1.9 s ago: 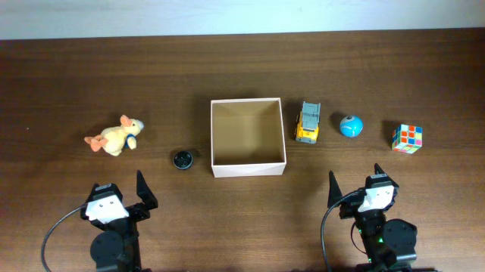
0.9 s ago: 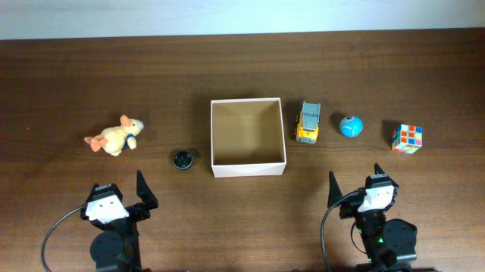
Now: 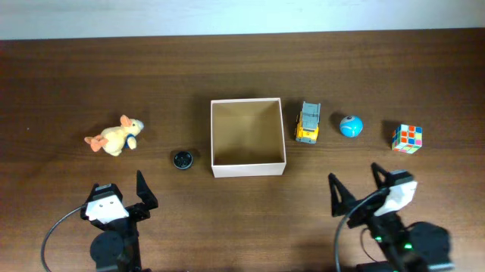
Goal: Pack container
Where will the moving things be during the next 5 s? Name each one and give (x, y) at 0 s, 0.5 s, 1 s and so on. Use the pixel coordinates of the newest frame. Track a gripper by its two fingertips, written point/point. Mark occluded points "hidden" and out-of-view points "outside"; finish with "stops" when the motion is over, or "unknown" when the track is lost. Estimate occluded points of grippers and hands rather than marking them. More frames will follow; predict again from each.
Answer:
robot's right gripper: (331, 175)/(368, 165) (326, 122)/(366, 119) (325, 113)/(359, 119) (390, 114)/(429, 118) (413, 112)/(452, 116) (395, 126)/(428, 130) (387, 132)/(417, 138) (390, 133)/(413, 137) (395, 136)/(419, 139) stops

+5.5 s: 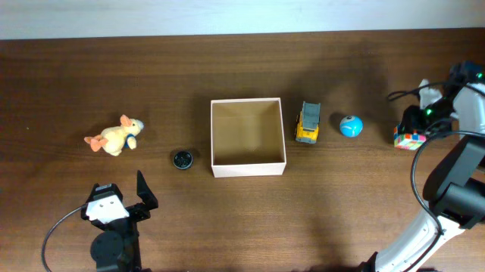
multicolored puzzle cube: (409, 136) (398, 94) (334, 78) (274, 86) (269, 100) (267, 110) (259, 121) (259, 121) (259, 121) (265, 120) (269, 120)
robot's right gripper: (399, 132)/(416, 134) (406, 89)/(425, 90) (316, 73)/(334, 68) (258, 85)/(276, 79) (256, 100)/(273, 99) (255, 106)/(272, 106) (251, 103)/(273, 104) (236, 112)/(257, 109) (223, 134)/(238, 130) (232, 124)/(247, 120) (238, 123)/(252, 119)

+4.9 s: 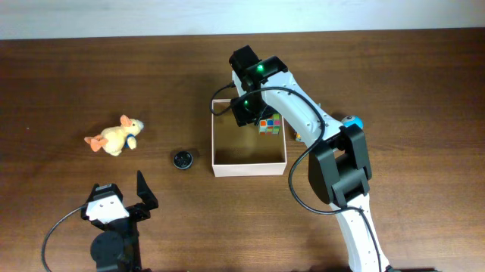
robot's right gripper: (239, 123)/(253, 119) (228, 113)/(246, 107) (285, 81)/(309, 76) (317, 95)/(338, 95) (305, 111)/(325, 111) (301, 105)/(324, 108) (300, 119)/(322, 123) (293, 118)/(315, 120) (297, 118)/(318, 119) stops

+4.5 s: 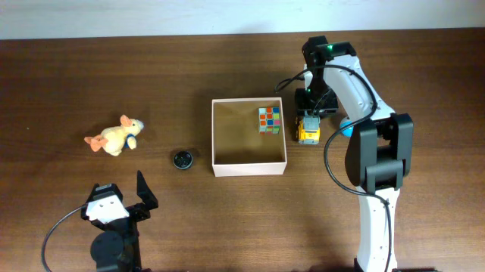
robot's right gripper: (300, 119)/(316, 118) (300, 119)/(316, 118) (302, 118)/(317, 117) (304, 90)/(320, 89) (303, 105)/(325, 103) (302, 115)/(323, 113) (300, 112)/(322, 113) (302, 119)/(320, 119) (302, 119)/(319, 119) (302, 111)/(319, 110) (302, 108)/(319, 107)

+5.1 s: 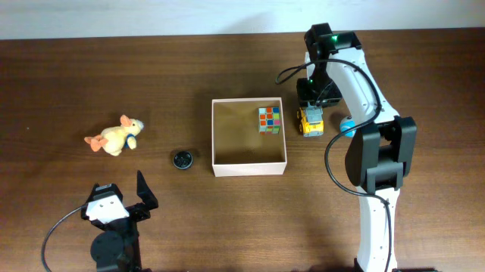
yellow and gray toy truck: (311, 117) (311, 117) (311, 117) (311, 117) (312, 118) (313, 113) (315, 95) (290, 92) (251, 104) (241, 113) (231, 123)
robot's right gripper: (302, 108)/(319, 107) (303, 113)/(319, 111) (302, 112)/(319, 111) (304, 117)/(317, 115) (305, 117)/(317, 115) (305, 110)/(318, 109) (310, 89)/(323, 88) (283, 87)/(297, 86) (241, 101)/(255, 99) (228, 114)/(242, 112) (219, 122)/(233, 121)

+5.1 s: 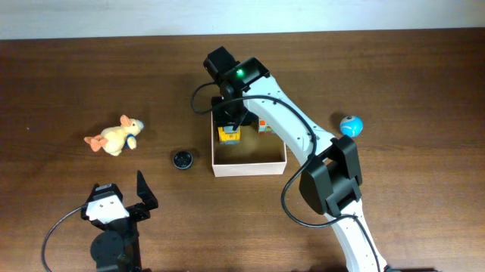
robot's right gripper: (220, 124)/(233, 124) (219, 123)/(232, 123) (215, 122)/(235, 122) (218, 125)/(238, 124) (239, 126)/(260, 122) (245, 131)/(264, 126) (239, 125)/(255, 120) (238, 126)/(256, 122) (235, 129)/(255, 123) (230, 122)/(252, 116) (224, 119)/(245, 113)

